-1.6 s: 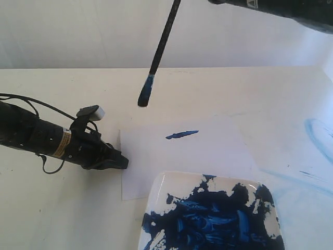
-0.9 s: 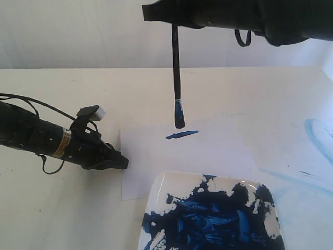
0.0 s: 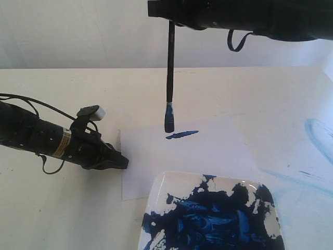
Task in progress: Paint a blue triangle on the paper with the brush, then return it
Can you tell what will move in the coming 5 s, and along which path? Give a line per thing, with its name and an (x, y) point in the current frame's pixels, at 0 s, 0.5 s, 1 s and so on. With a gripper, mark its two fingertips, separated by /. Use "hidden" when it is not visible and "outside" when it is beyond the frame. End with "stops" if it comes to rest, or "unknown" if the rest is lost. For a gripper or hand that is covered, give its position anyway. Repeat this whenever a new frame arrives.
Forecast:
black paintbrush: (170, 69) (170, 70) (170, 71) (170, 70) (166, 68) (169, 71) (173, 75) (176, 77) (174, 71) (171, 66) (154, 69)
robot's right gripper: (159, 7)/(164, 7) (175, 29)/(180, 28) (165, 34)/(169, 34) (163, 35)/(168, 35) (158, 8)/(163, 9) (165, 19)/(169, 20) (171, 13)/(176, 14) (176, 37)/(181, 37) (151, 13)/(154, 12) (159, 21)/(163, 20) (143, 24)/(148, 24)

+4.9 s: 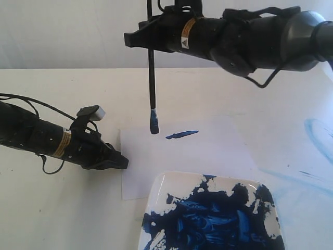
black paintbrush: (151, 68) (162, 76) (173, 84) (178, 88) (178, 89) (184, 94) (193, 98) (203, 101) (210, 103) (205, 80) (205, 65)
robot's right gripper: (142, 26)/(146, 25) (176, 31)/(181, 31) (181, 32)/(186, 33) (184, 40)/(189, 40) (186, 38)/(191, 39) (194, 49)/(199, 50) (205, 54)/(210, 55) (217, 58)/(222, 59) (222, 58)/(228, 59) (217, 21)/(223, 22) outside

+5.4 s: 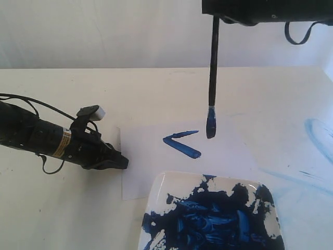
black paintbrush: (213, 71) (195, 76) (196, 74) (199, 73) (200, 73) (200, 75) (200, 79) (202, 82) (204, 83) (206, 85) (206, 86)
robot's left gripper: (127, 166)/(128, 166) (116, 160)/(117, 160) (123, 133)/(124, 133) (136, 128)/(138, 128) (134, 151)/(135, 151) (133, 158)/(134, 158) stops
robot's right gripper: (201, 8)/(206, 8) (182, 35)/(186, 35) (185, 33)/(189, 33) (190, 33)/(194, 32) (190, 33)/(194, 32) (189, 38)/(193, 37) (192, 39)/(196, 39) (190, 47)/(194, 47) (194, 47)/(198, 47) (197, 47)/(201, 47) (198, 53)/(202, 53)

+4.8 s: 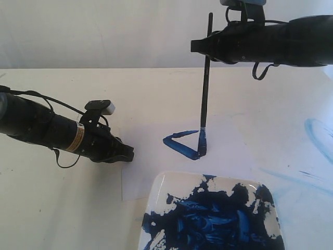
black paintbrush: (206, 86) (207, 86) (206, 86) (204, 79) (203, 76) (204, 73) (204, 69) (200, 66) (195, 65) (188, 67) (181, 68)
robot's right gripper: (198, 49)/(202, 49) (199, 51)/(203, 51) (198, 50)/(202, 49) (196, 42)/(200, 42) (195, 40)/(199, 40) (197, 35)/(200, 35) (196, 35)/(200, 34) (190, 34)/(194, 34) (190, 21)/(194, 21) (192, 8)/(195, 9) (175, 24)/(179, 24)

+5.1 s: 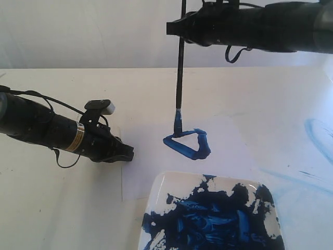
black paintbrush: (181, 69) (174, 69) (167, 72) (172, 72) (177, 72) (181, 72) (185, 71) (191, 68) (198, 67) (206, 63) (226, 58)
robot's left gripper: (132, 157)/(133, 157) (132, 157)/(133, 157) (132, 157)/(133, 157) (132, 157)/(133, 157) (132, 157)/(133, 157) (132, 157)/(133, 157) (132, 157)/(133, 157) (132, 157)/(133, 157) (132, 157)/(133, 157) (132, 157)/(133, 157) (114, 114)/(115, 114)
robot's right gripper: (173, 29)/(177, 29) (163, 31)/(167, 31) (159, 36)/(163, 36) (164, 36)/(168, 36) (170, 38)/(174, 38) (174, 38)/(178, 38) (180, 37)/(183, 37) (185, 35)/(189, 34) (194, 35)/(198, 35) (199, 8)/(204, 8) outside

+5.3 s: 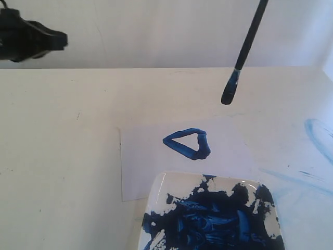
black paintbrush: (245, 53) (237, 80) (235, 101) (240, 115) (238, 169) (241, 181) (244, 182) (246, 183) (234, 181) (231, 180) (231, 180)
robot's left gripper: (68, 43)/(69, 43) outside outside outside outside outside outside outside outside outside outside
robot's right gripper: outside outside (265, 6)/(270, 10) (263, 37)/(265, 42) (263, 130)/(265, 134) (260, 139)/(262, 143) (262, 145)/(265, 149) (265, 146)/(268, 150) (262, 142)/(273, 155) (266, 121)/(279, 135) outside

